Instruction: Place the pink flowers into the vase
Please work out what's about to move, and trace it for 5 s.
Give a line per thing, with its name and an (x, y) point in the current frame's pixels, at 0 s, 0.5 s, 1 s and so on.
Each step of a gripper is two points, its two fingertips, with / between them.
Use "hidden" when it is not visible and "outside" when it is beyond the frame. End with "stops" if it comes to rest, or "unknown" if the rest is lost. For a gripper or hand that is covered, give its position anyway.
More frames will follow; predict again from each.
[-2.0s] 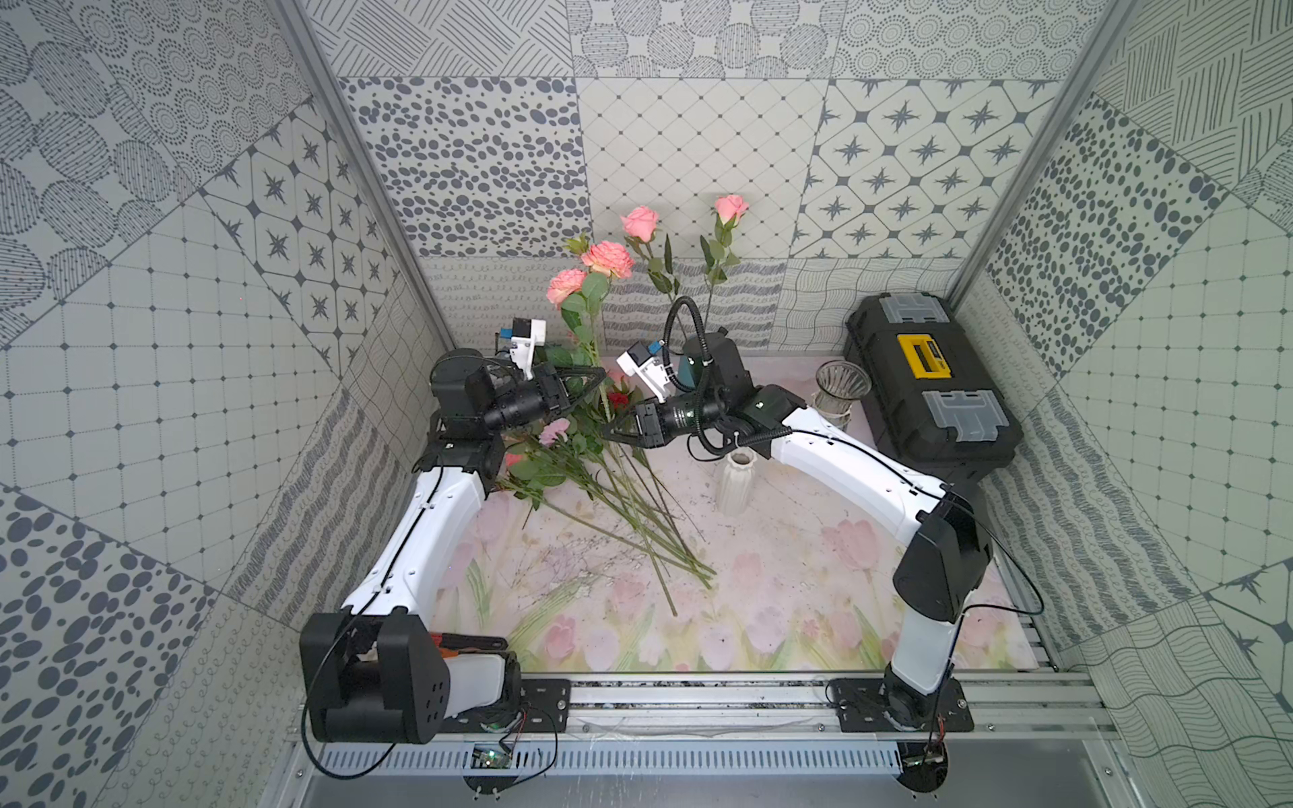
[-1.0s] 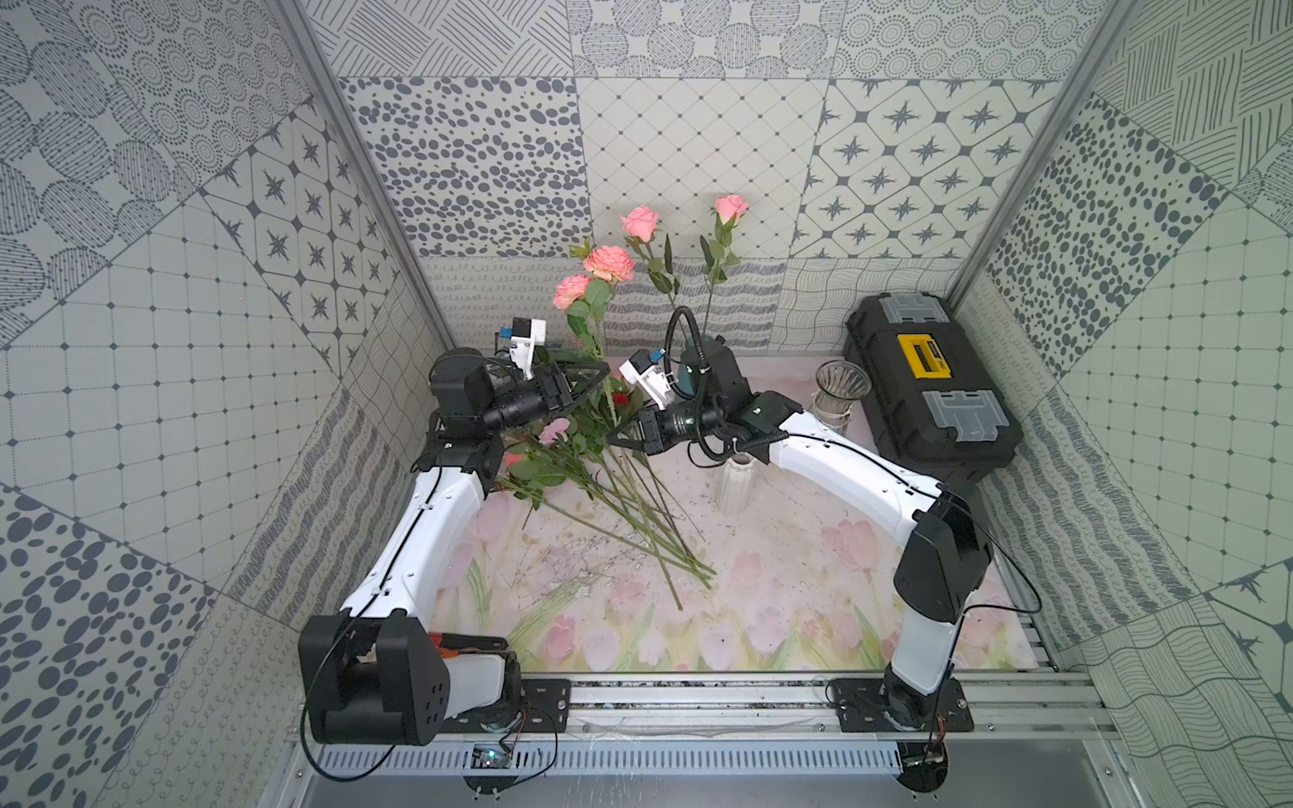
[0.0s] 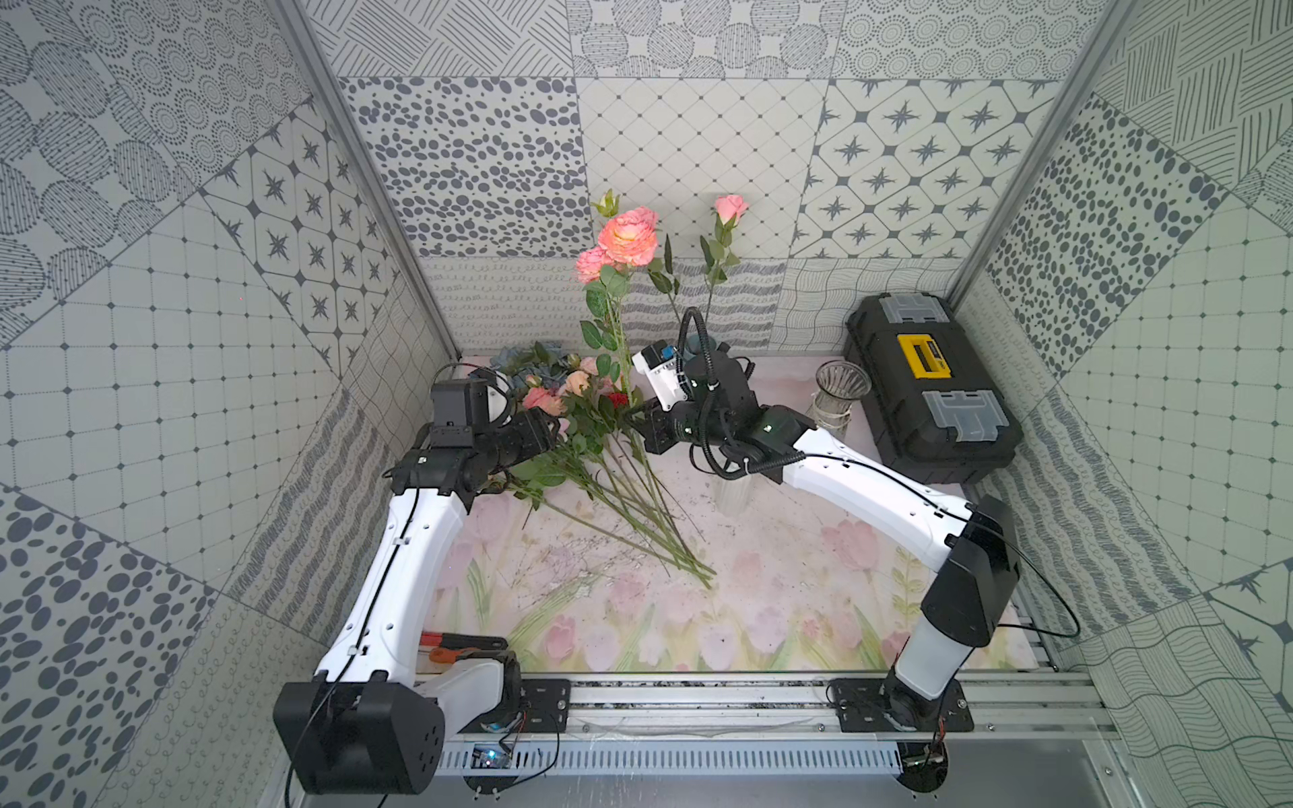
pink multi-bloom flower stem: (622, 343) (636, 319) (671, 277) (711, 231) (758, 193) (797, 170) (834, 151) (839, 145) (809, 163) (792, 182) (783, 202)
robot's right gripper: (622, 418)/(624, 416) (623, 389)/(625, 387) (642, 346)/(644, 345) (668, 300)/(670, 300) (703, 262)/(706, 262) (729, 244)/(732, 244) (772, 211)/(775, 211) (765, 205)/(768, 206) (750, 219)/(752, 219) (737, 247)/(740, 247) (731, 268)/(733, 269)

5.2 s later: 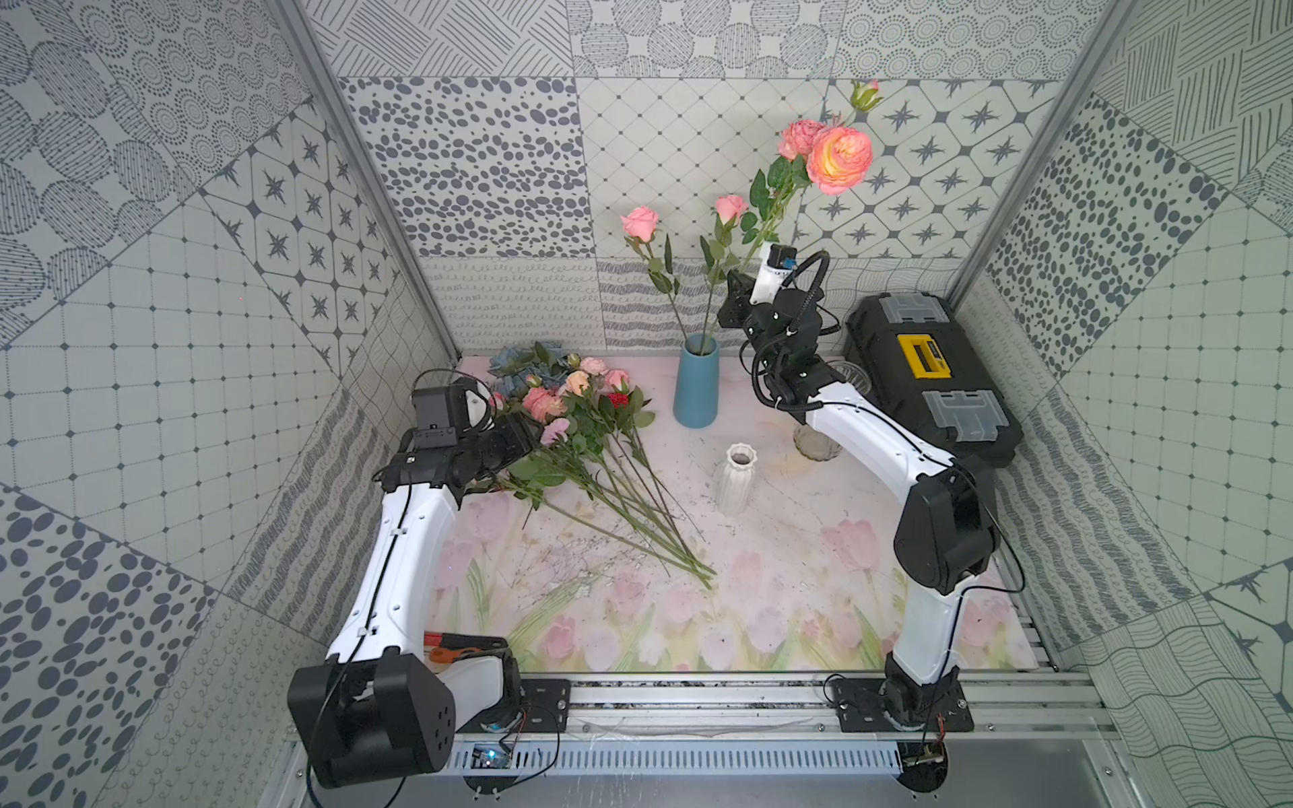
pink multi-bloom flower stem: (780, 210) (774, 220) (768, 228) (761, 238) (756, 243) stops
robot's right gripper: (729, 272)/(731, 272) (725, 281)/(727, 281) (721, 291)/(724, 291) (719, 303)/(721, 303) (714, 310)/(716, 311) (710, 311)/(712, 311) (707, 311)/(709, 311) (700, 309)/(703, 309) (698, 314)/(702, 314) (692, 331)/(702, 331) (689, 337)/(707, 336)

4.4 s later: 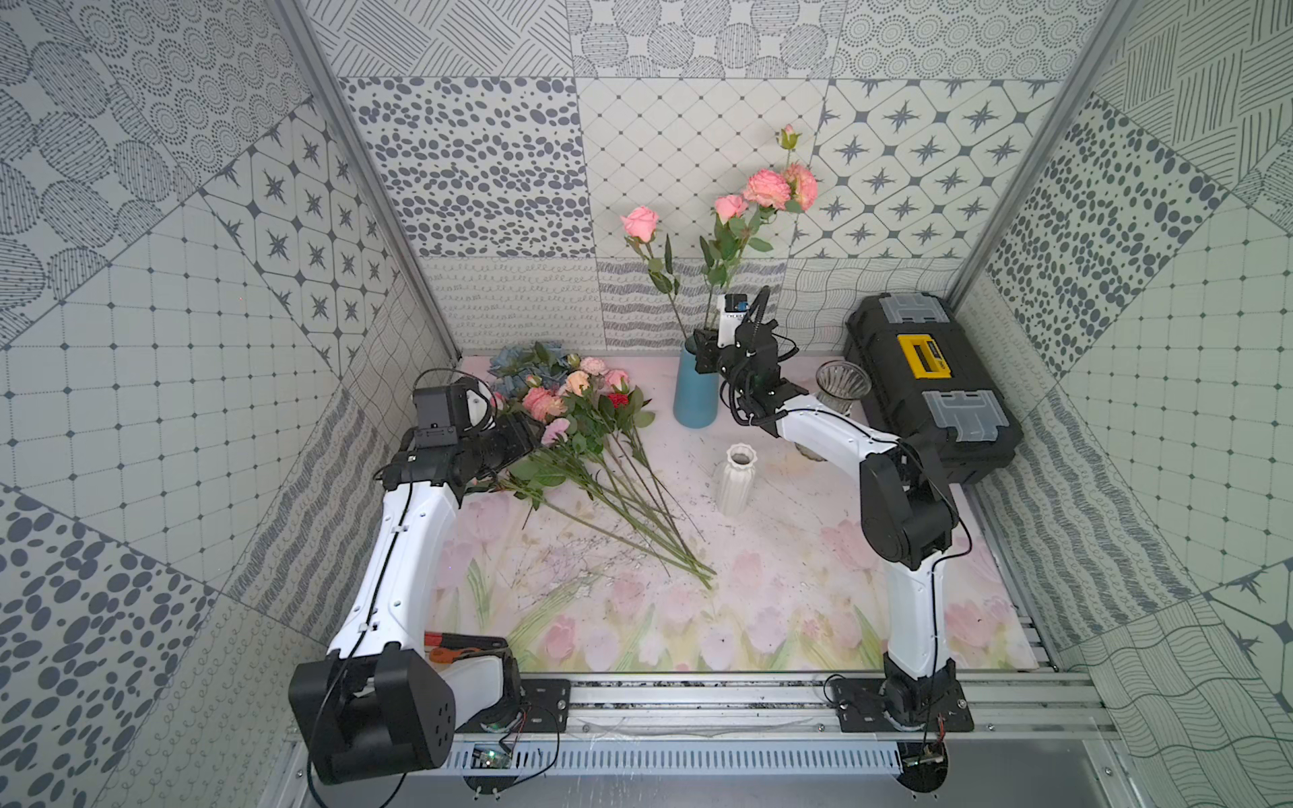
lilac flower with narrow leaves: (604, 485) (604, 485) (604, 485) (604, 485) (604, 485) (604, 485) (604, 485) (604, 485) (604, 485) (604, 485) (586, 510)
robot's left gripper: (517, 444)/(542, 427) (517, 444)/(542, 427) (516, 444)/(542, 427) (516, 443)/(542, 426) (514, 443)/(540, 426) (508, 445)/(534, 428) (545, 449)/(567, 438) (570, 481)/(589, 469) (579, 474)/(594, 464) (590, 469)/(593, 467) (583, 444)/(583, 443)
robot's right gripper: (693, 331)/(701, 331) (691, 336)/(706, 335) (694, 341)/(714, 340) (705, 341)/(728, 340) (712, 354)/(738, 352) (722, 385)/(749, 381) (738, 418)/(766, 414) (735, 436)/(763, 431) stops

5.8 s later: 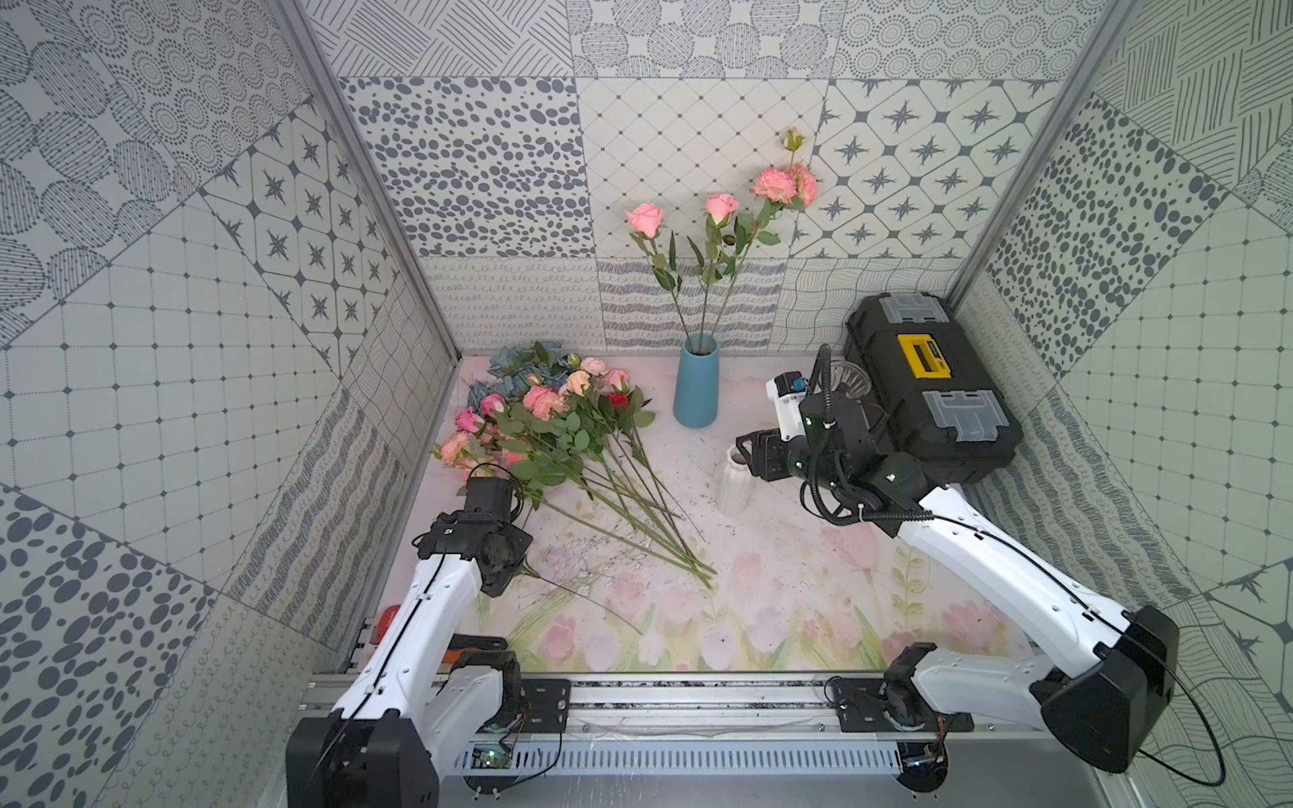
small pink rose: (550, 467) (550, 467) (550, 467) (550, 467) (550, 448) (570, 428) (620, 422) (661, 430) stops
robot's left gripper: (509, 561)/(509, 561) (512, 557)/(529, 529) (525, 486)/(534, 471) (545, 468)/(551, 458) (549, 454)/(549, 454) (572, 398)/(573, 397) (626, 376)/(627, 376) (658, 420)/(659, 419) (643, 424)/(660, 415) (623, 445)/(635, 440) (621, 462)/(629, 458)

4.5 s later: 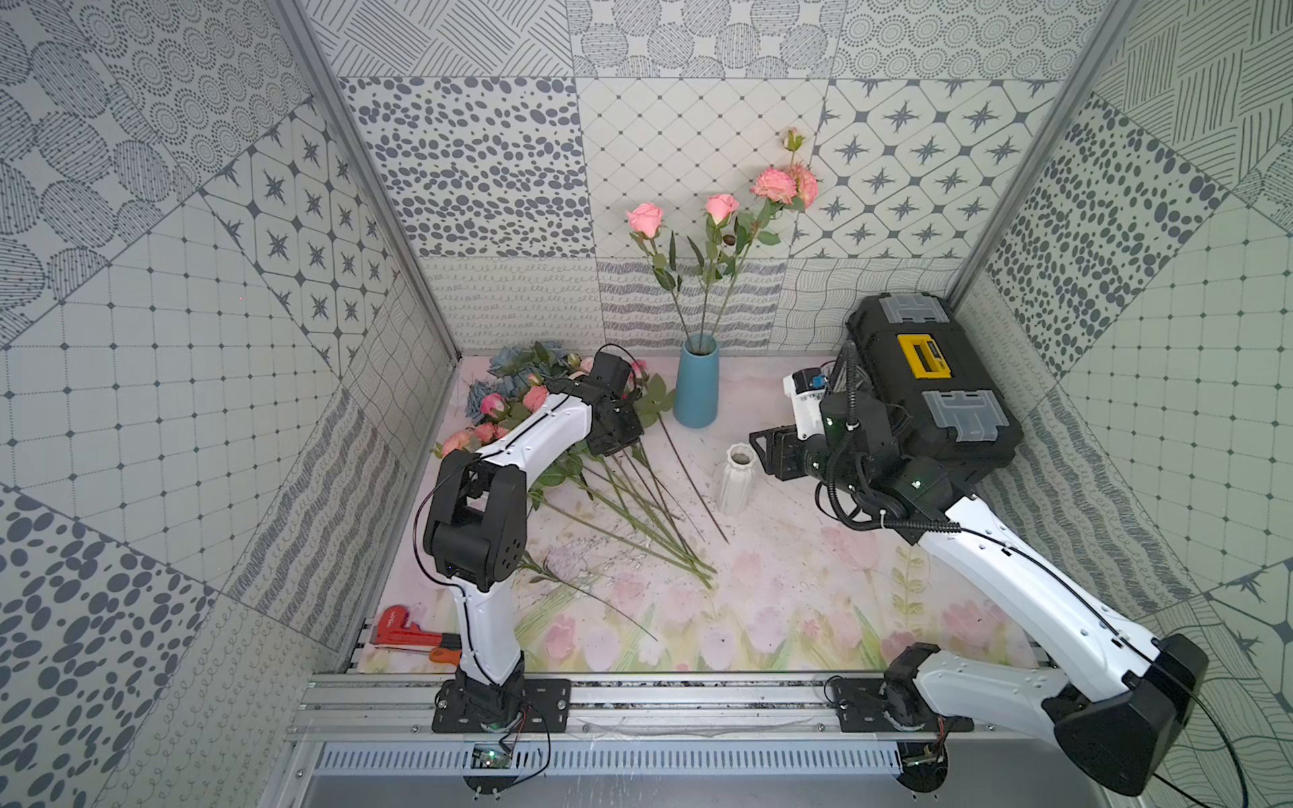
peach rose: (616, 457) (616, 457) (621, 441) (648, 427) (667, 425) (675, 432) stops
deep pink rosebud: (558, 457) (558, 457) (558, 457) (558, 457) (558, 457) (558, 457) (558, 457) (558, 456) (559, 453) (574, 430) (643, 415)
robot's left gripper: (623, 445)/(635, 440) (621, 462)/(629, 458) (624, 449)/(624, 449) (644, 416)/(644, 416) (667, 427)/(679, 420) (617, 404)/(638, 391) (535, 450)/(542, 444) (544, 459)/(551, 452) (553, 455)/(557, 452) (561, 431)/(561, 431) (652, 400)/(653, 400)

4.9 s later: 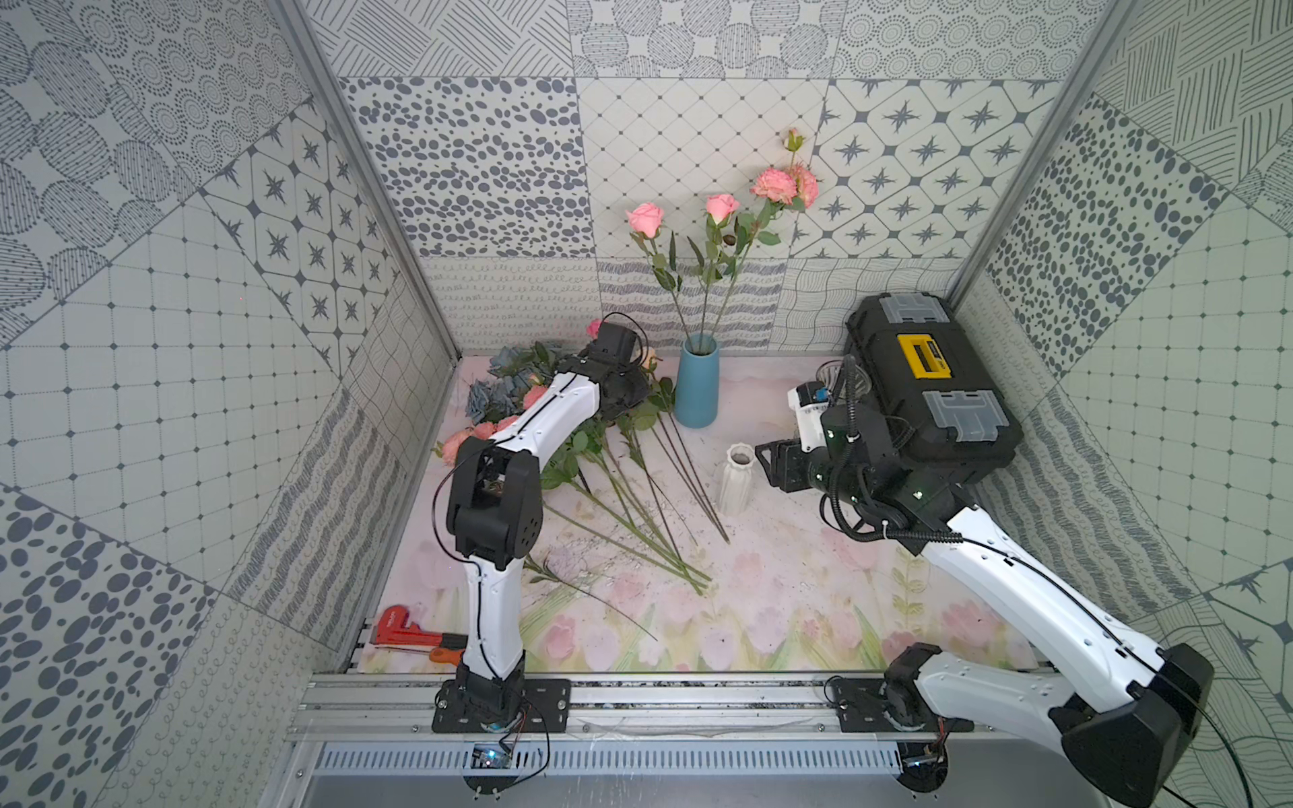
deep pink rosebud: (640, 412) (654, 425) (663, 433) stops
large coral-pink rose: (604, 473) (604, 473) (604, 473) (604, 473) (600, 470) (590, 462) (580, 454) (584, 400) (615, 396) (646, 392) (677, 388)
robot's left gripper: (636, 398)/(636, 398) (668, 423)/(679, 416) (631, 414)/(647, 404) (569, 467)/(578, 460) (571, 488)/(578, 481) (576, 484)/(576, 483) (568, 440)/(568, 439) (578, 380)/(579, 379) (641, 358)/(641, 358) (682, 363)/(683, 363) (688, 368)/(689, 368)
robot's right gripper: (758, 449)/(787, 445) (764, 448)/(794, 444) (761, 449)/(791, 445) (758, 448)/(787, 444) (756, 449)/(786, 445) (756, 449)/(785, 445) (755, 450)/(785, 445) (743, 431)/(772, 424) (695, 427)/(715, 418) (674, 424)/(691, 417) (670, 423)/(682, 419)

